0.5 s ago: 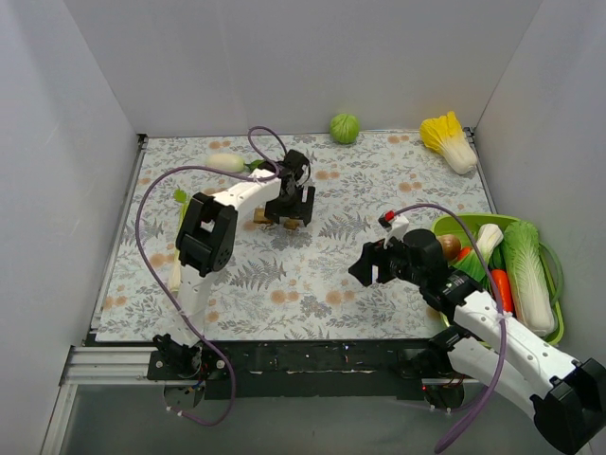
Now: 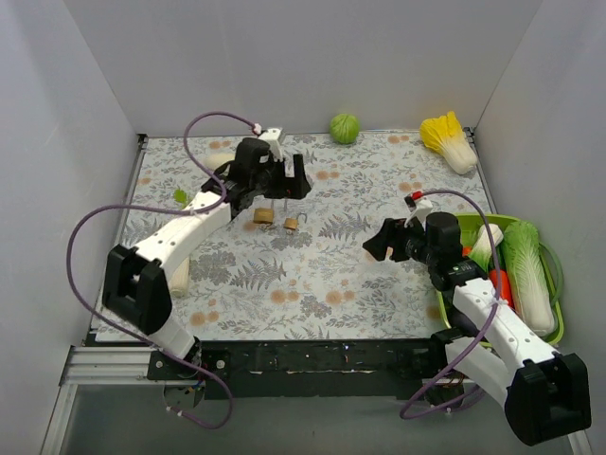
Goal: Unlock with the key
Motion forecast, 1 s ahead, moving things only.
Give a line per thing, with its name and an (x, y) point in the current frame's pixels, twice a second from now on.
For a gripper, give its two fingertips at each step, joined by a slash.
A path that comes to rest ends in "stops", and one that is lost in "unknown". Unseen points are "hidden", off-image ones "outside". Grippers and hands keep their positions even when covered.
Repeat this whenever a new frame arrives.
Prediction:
robot's left gripper: (277, 186)/(308, 188) (214, 190)/(241, 180) (197, 186)/(225, 177)
robot's right gripper: (364, 243)/(383, 241) (392, 217)/(415, 215) (402, 211)/(426, 209)

